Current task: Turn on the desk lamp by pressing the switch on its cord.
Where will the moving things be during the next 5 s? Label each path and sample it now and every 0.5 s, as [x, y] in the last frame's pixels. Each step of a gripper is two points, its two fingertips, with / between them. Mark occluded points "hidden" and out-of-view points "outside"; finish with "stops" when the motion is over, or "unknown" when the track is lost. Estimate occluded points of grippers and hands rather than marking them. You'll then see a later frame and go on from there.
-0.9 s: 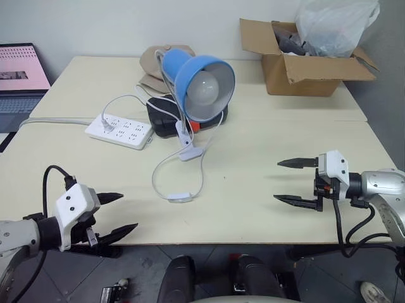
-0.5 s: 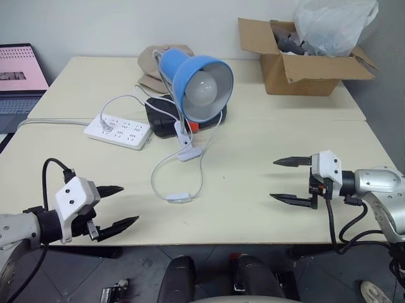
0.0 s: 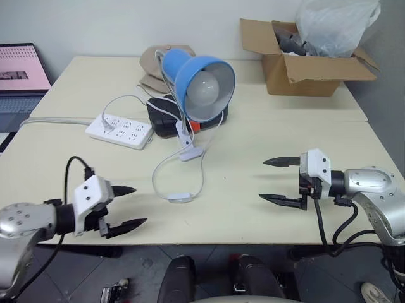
white inline cord switch: [180, 198] [180, 196] [181, 195] [187, 193] [203, 189] [211, 186] [212, 185] [213, 186] [213, 183] [219, 174] [221, 176]
left gripper: [137, 190]/[147, 218] [153, 191]/[161, 212] [168, 191]/[174, 205] [183, 191]/[186, 200] [200, 186]/[202, 195] [207, 183]/[209, 192] [209, 183]/[211, 192] [210, 184]/[211, 192] [210, 180]/[211, 189] [215, 171]/[217, 179] [217, 167]/[219, 181]
right gripper: [263, 163]/[259, 195] [262, 165]/[257, 197] [261, 167]/[254, 199] [256, 168]/[248, 200] [229, 166]/[224, 197] [216, 167]/[213, 197] [213, 174]/[212, 193] [213, 182]/[212, 191] [220, 169]/[218, 191] [256, 163]/[247, 193] [271, 167]/[258, 194]

